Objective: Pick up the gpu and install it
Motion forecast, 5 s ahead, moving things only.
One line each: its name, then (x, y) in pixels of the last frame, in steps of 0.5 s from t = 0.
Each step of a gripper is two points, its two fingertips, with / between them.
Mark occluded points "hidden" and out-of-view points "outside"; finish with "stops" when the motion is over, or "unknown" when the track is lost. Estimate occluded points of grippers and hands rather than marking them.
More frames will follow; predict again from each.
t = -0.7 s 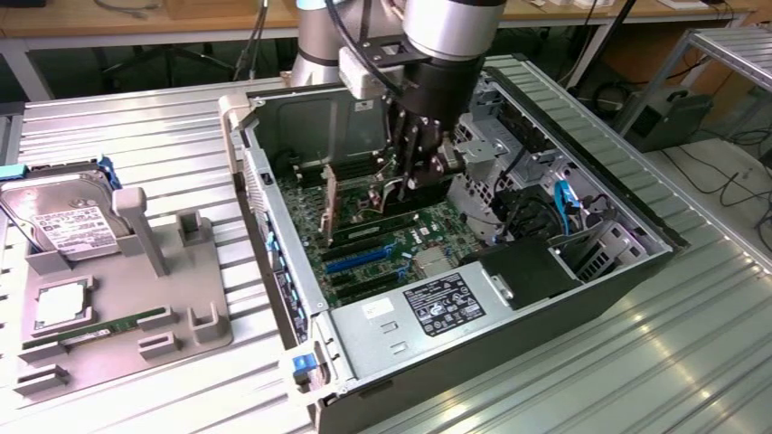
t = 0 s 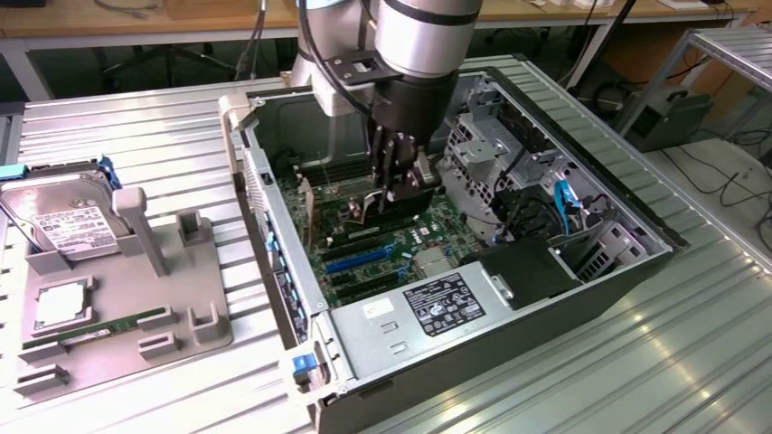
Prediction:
black graphics card: (370, 211) (367, 216) (364, 221) (361, 226) (359, 230) (359, 234) (360, 237) (361, 240) stops
gripper: (381, 199)/(387, 209) (379, 205)/(385, 215) (372, 212)/(378, 222) (369, 217)/(374, 227) (368, 223)/(373, 233) (368, 221)/(373, 231) (369, 224)/(375, 234) (369, 230)/(375, 241) (367, 232)/(373, 242) stops

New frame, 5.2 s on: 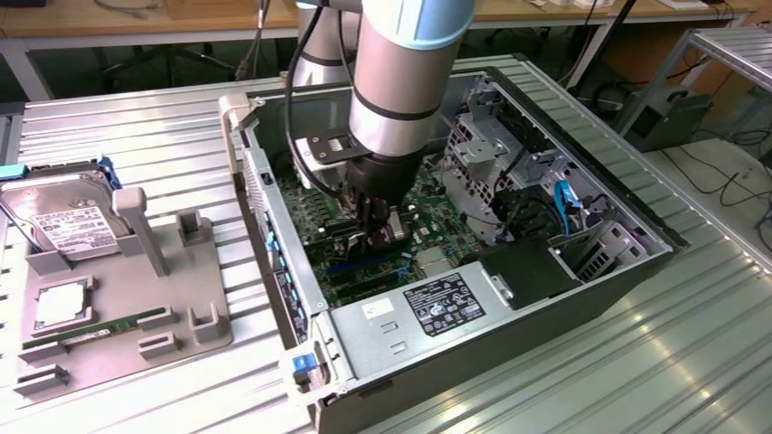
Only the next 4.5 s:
gripper: (364, 238)/(368, 248) (363, 239)/(367, 249) (362, 240)/(367, 251) (361, 236)/(368, 251) (363, 226)/(370, 241) (364, 228)/(367, 234) (365, 230)/(365, 230) (365, 230)/(365, 230) (359, 231)/(359, 232) (360, 223)/(360, 224)

